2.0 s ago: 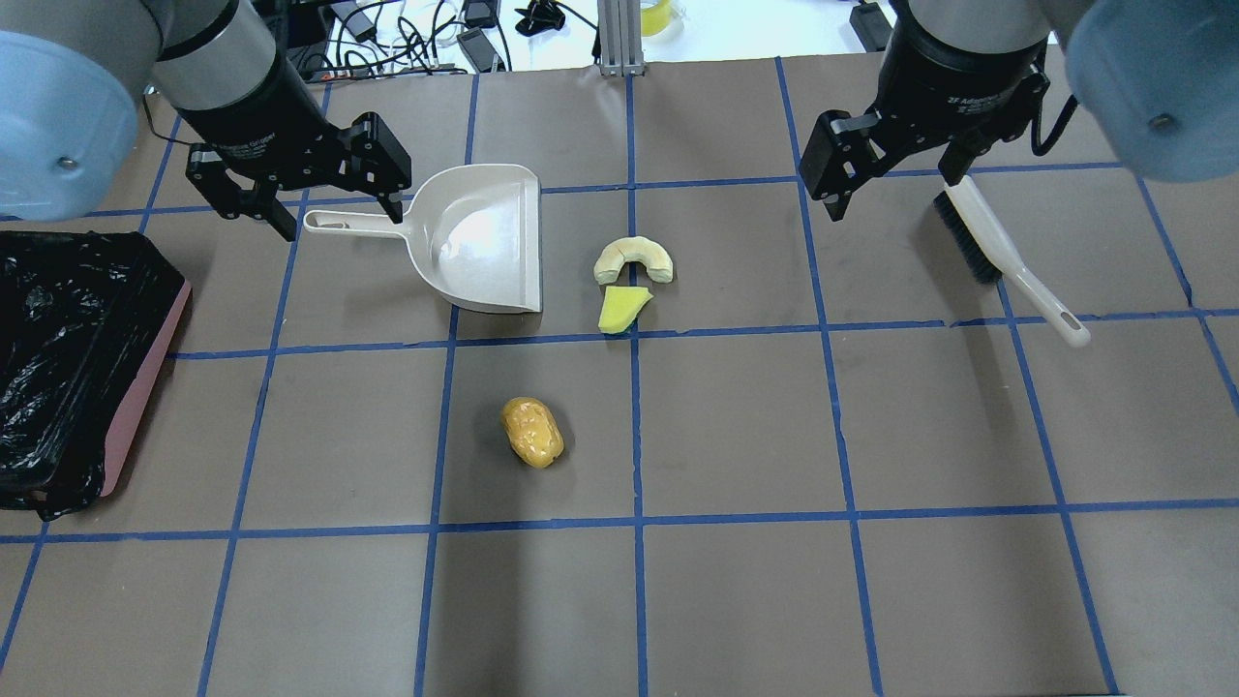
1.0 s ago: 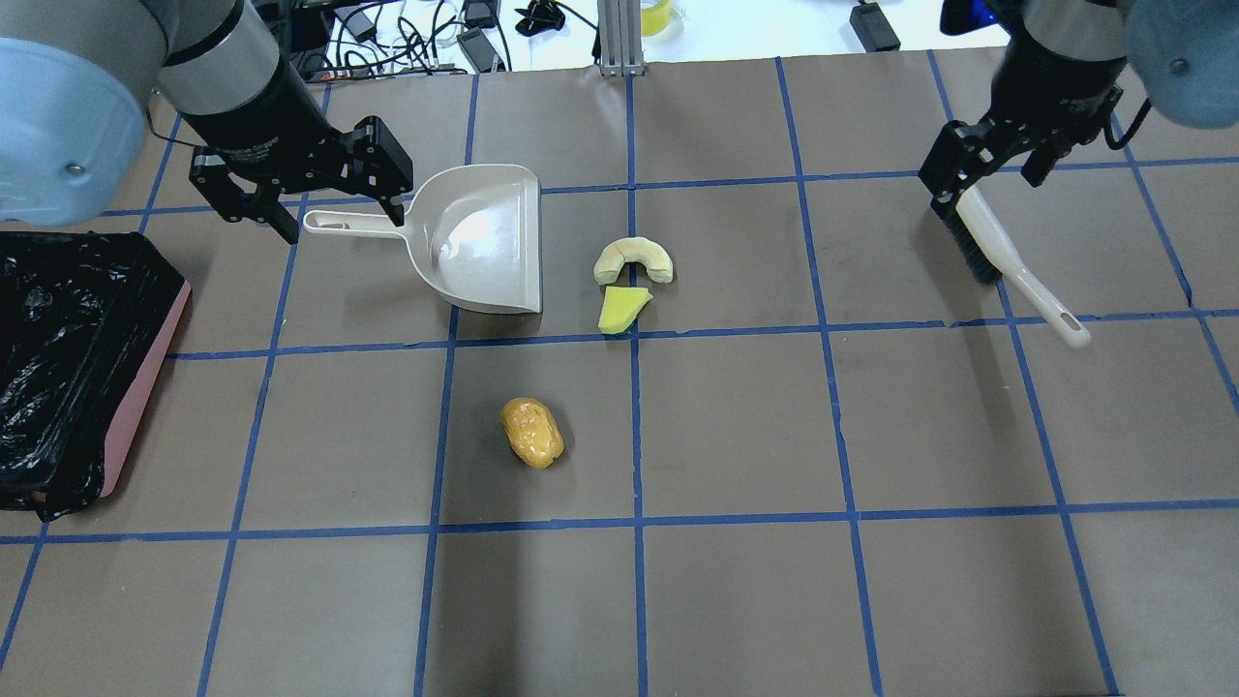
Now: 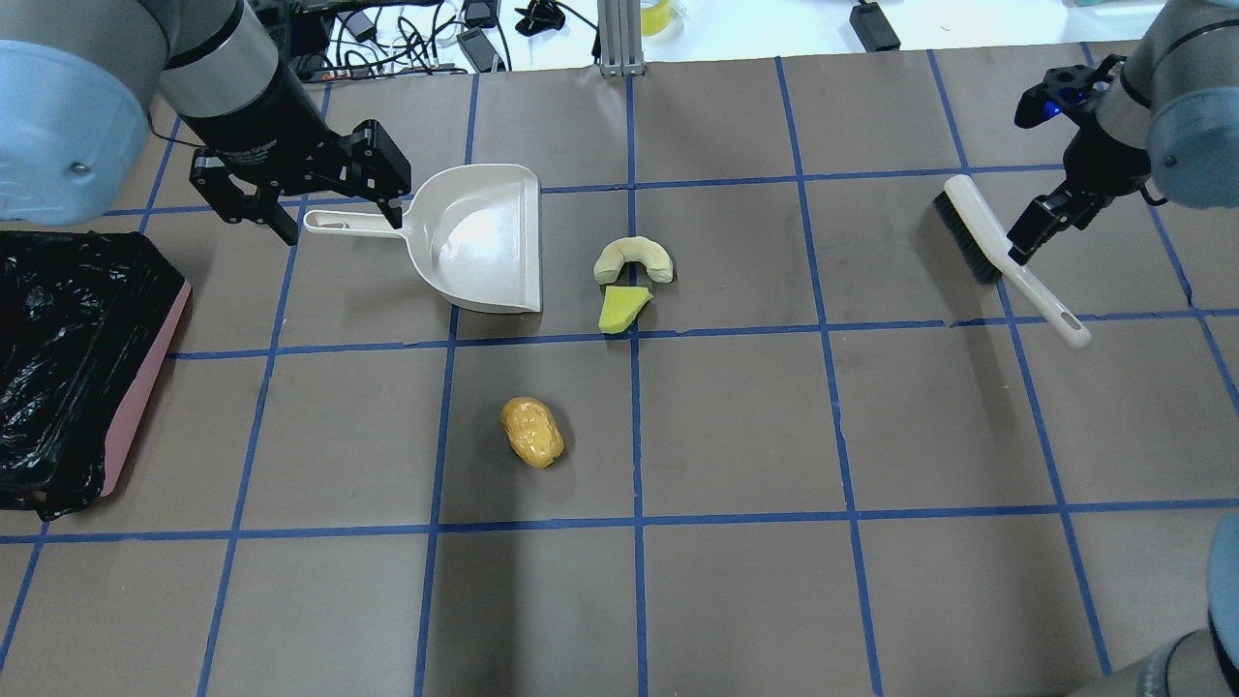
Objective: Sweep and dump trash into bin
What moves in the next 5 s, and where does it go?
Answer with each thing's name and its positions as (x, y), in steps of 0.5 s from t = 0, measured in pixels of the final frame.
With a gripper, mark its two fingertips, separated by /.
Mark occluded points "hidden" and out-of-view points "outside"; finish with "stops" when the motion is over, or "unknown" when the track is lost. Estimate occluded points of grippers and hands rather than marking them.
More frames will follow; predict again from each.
beige dustpan: (457, 236) (457, 236) (457, 236) (457, 236) (457, 236) (457, 236) (457, 230) (458, 238) (457, 259) (457, 266) (457, 269)
white hand brush with black bristles: (1003, 252) (1003, 252) (1002, 252) (988, 253) (955, 228) (895, 221) (861, 219) (836, 219) (787, 237) (711, 289) (639, 307)
robot's left gripper: (303, 240)/(397, 224) (299, 214)/(382, 217) (309, 182)/(367, 217) (328, 180)/(348, 234) (346, 184)/(348, 239) (353, 203)/(353, 251) (359, 222)/(359, 244) (357, 224)/(357, 244) (354, 255)/(354, 276) stops
robot's right gripper: (1020, 257)/(1076, 224) (1036, 319)/(1083, 284) (1048, 326)/(1076, 304) (1061, 314)/(1077, 303) (1017, 294)/(1036, 285) (942, 291)/(963, 283) (899, 292)/(920, 285) (884, 283)/(906, 276) (809, 308)/(831, 303) (725, 354)/(747, 351) (651, 389)/(672, 389)

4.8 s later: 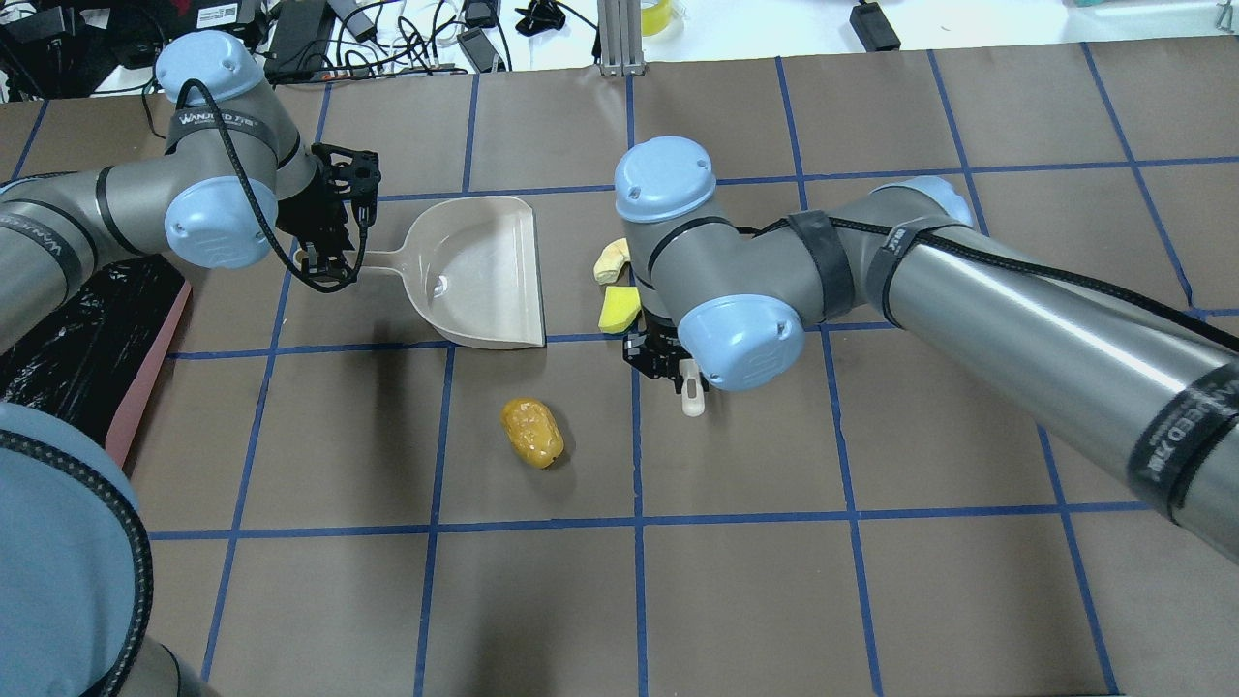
white hand brush with black bristles: (672, 316) (604, 298) (537, 281) (519, 261) (541, 239) (582, 234) (594, 242) (614, 248) (645, 268) (644, 297) (611, 301)
pale curved bread piece: (629, 257) hidden hidden hidden hidden (517, 230) stops
yellow sponge piece: (621, 310) hidden hidden hidden hidden hidden hidden hidden (606, 279) (605, 288) (578, 286)
robot's right gripper: (684, 384)/(706, 382) (607, 377)/(629, 378) (529, 349)/(551, 350) (484, 332)/(505, 335) (543, 302)/(566, 303) (580, 307)/(602, 306) (603, 317)/(624, 313) (639, 314)/(659, 308) (664, 338)/(686, 337) (652, 375)/(673, 377) (603, 376)/(624, 379)

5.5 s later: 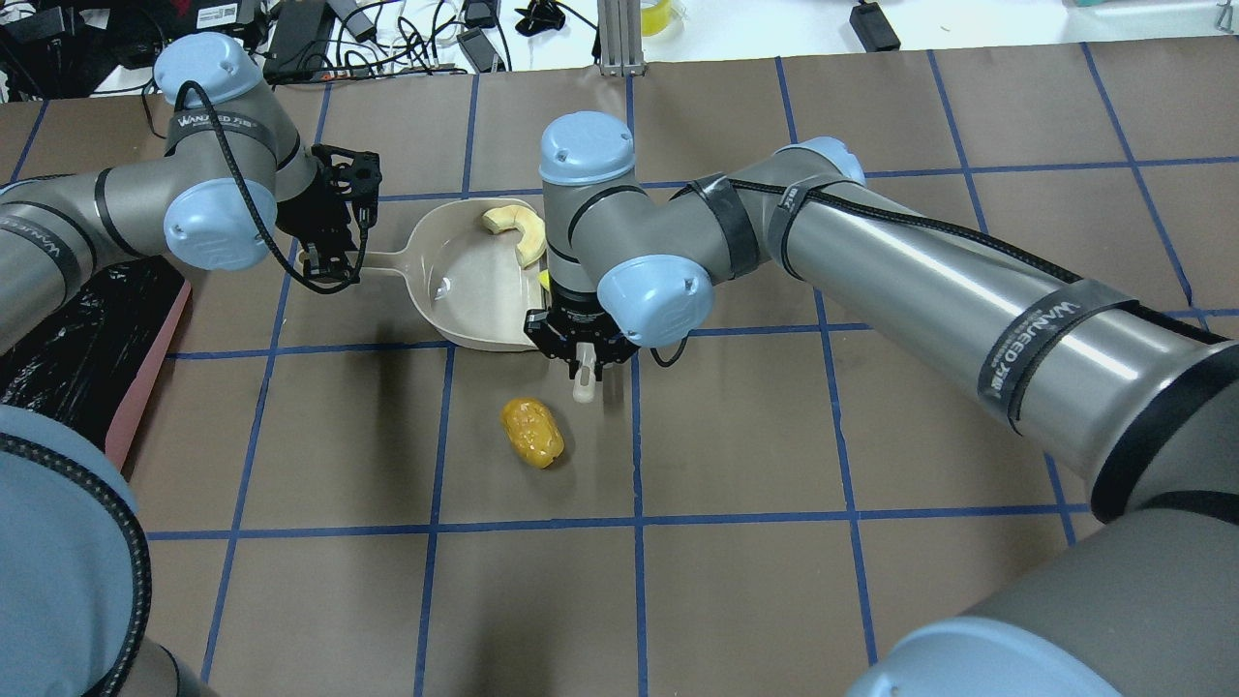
beige dustpan: (457, 271) (457, 271) (457, 271) (435, 296) (408, 330) (403, 380) (397, 397) stops
white hand brush with black bristles: (581, 304) (483, 299) (494, 280) (555, 344) (621, 436) (613, 495) (583, 495) (522, 453) (461, 418) (496, 372) (619, 279)
pale curved bread piece: (517, 230) hidden (461, 257) (445, 279) (426, 308) (421, 355) (418, 372) (414, 372) hidden hidden (411, 366)
yellow sponge piece: (554, 285) (443, 287) (445, 287) (423, 310) (396, 344) (390, 392) (387, 409) (386, 405) (383, 399) stops
orange potato-shaped lump: (532, 432) (532, 432) (532, 432) (532, 432) (532, 432) (532, 432) (530, 432) hidden (408, 441) stops
robot's left gripper: (355, 263)/(354, 283) (355, 262)/(354, 283) (355, 263)/(354, 283) (336, 264)/(334, 285) (305, 307)/(299, 329) (294, 361)/(287, 385) stops
robot's right gripper: (541, 363)/(562, 363) (482, 372)/(503, 369) (515, 351)/(537, 346) (565, 381)/(589, 378) (625, 516)/(652, 518) (594, 592)/(620, 600) (544, 565)/(568, 571) (474, 512)/(498, 513) (437, 483)/(461, 483) (474, 472)/(498, 471) (616, 364)/(640, 364)

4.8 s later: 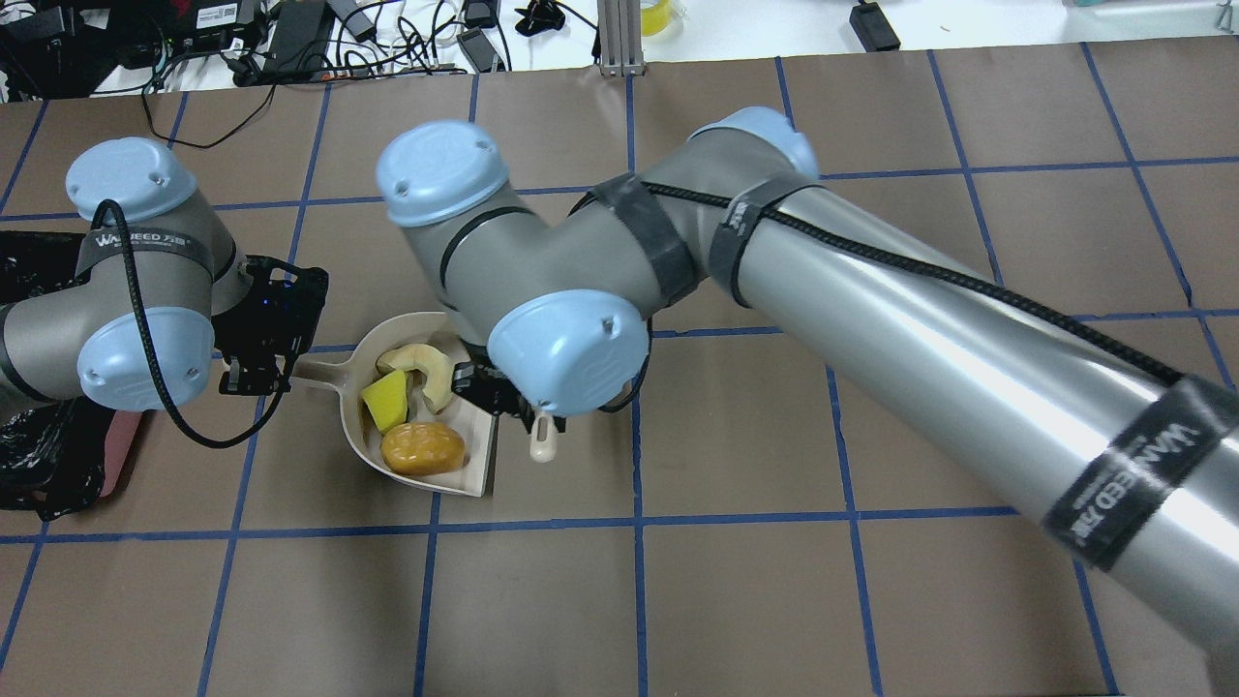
beige dustpan: (397, 397) (381, 383) (319, 333) (192, 269) (112, 269) hidden hidden hidden hidden hidden hidden
white hand brush with black bristles: (532, 341) (707, 228) (844, 210) (939, 237) (974, 240) (979, 244) (984, 248) stops
pale curved bread piece: (418, 372) (402, 357) (340, 310) (209, 248) (130, 250) hidden hidden hidden (89, 298) stops
yellow sponge piece: (383, 399) (368, 388) (307, 345) (178, 289) (97, 292) hidden hidden hidden hidden hidden hidden
orange potato-shaped lump: (422, 447) (411, 432) (352, 379) (223, 312) (145, 312) hidden hidden hidden (91, 327) stops
robot's left gripper: (292, 367)/(286, 390) (275, 365)/(270, 389) (211, 347)/(210, 370) (49, 308)/(50, 332) outside outside outside outside outside outside outside
robot's right gripper: (534, 427)/(559, 426) (711, 313)/(735, 312) (884, 280)/(908, 278) (961, 309)/(984, 306) (1007, 315)/(1030, 313) (1008, 322)/(1030, 320) (999, 310)/(1054, 305) (1018, 243)/(1103, 233) (977, 187)/(1076, 179) (892, 182)/(999, 178) (882, 183)/(992, 183)

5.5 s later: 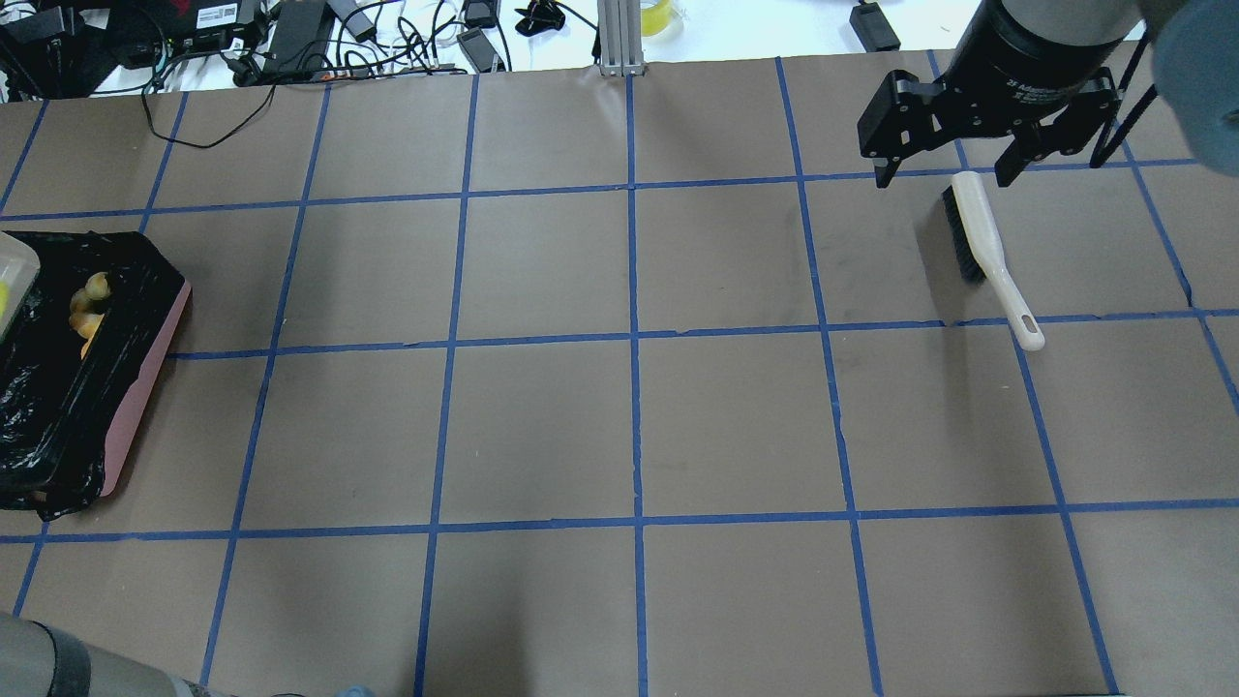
beige dustpan: (4, 277) (2, 258) (4, 259) (5, 255) (10, 255) (24, 264) (49, 253) (154, 234) (190, 257) (72, 292) (12, 310)
yellow sponge piece: (0, 296) hidden hidden hidden (8, 267) (45, 262) (98, 242) (211, 215) (227, 239) (80, 265) (4, 279)
robot's left gripper: outside outside outside outside outside outside outside (75, 266)/(74, 289) (71, 275)/(68, 297) outside outside

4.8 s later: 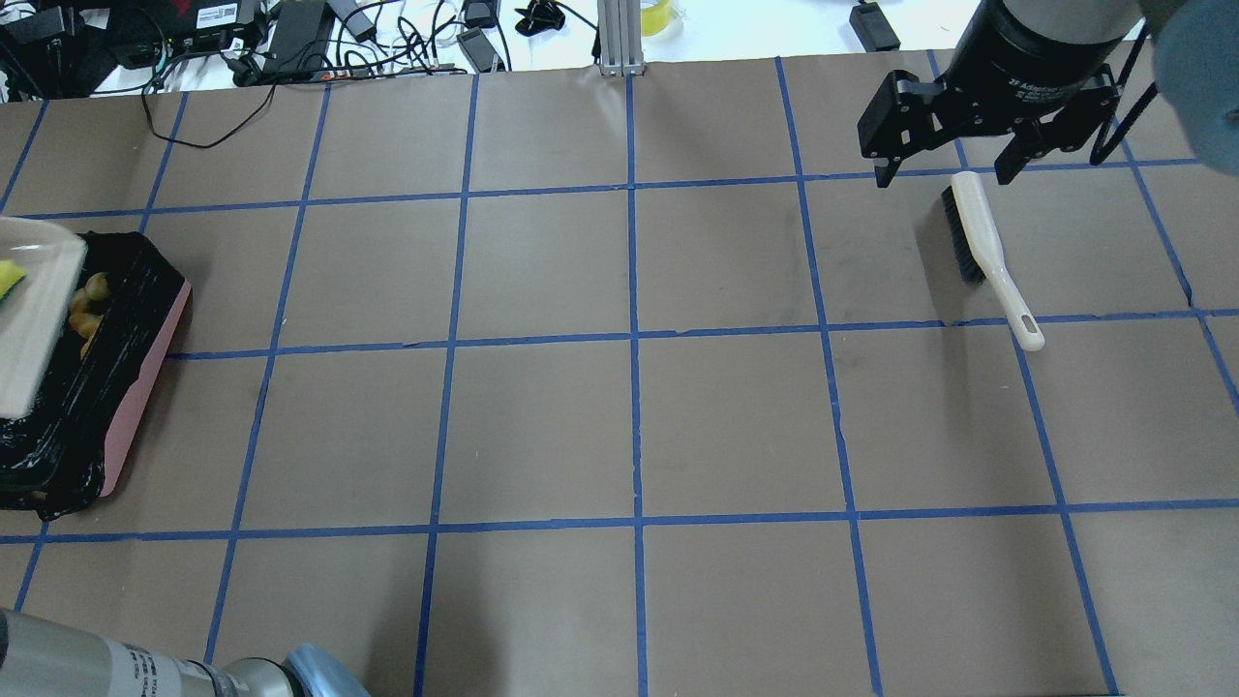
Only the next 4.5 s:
beige dustpan: (12, 310) hidden hidden (2, 256) hidden hidden hidden hidden hidden hidden
yellow sponge piece: (4, 279) hidden (91, 306) stops

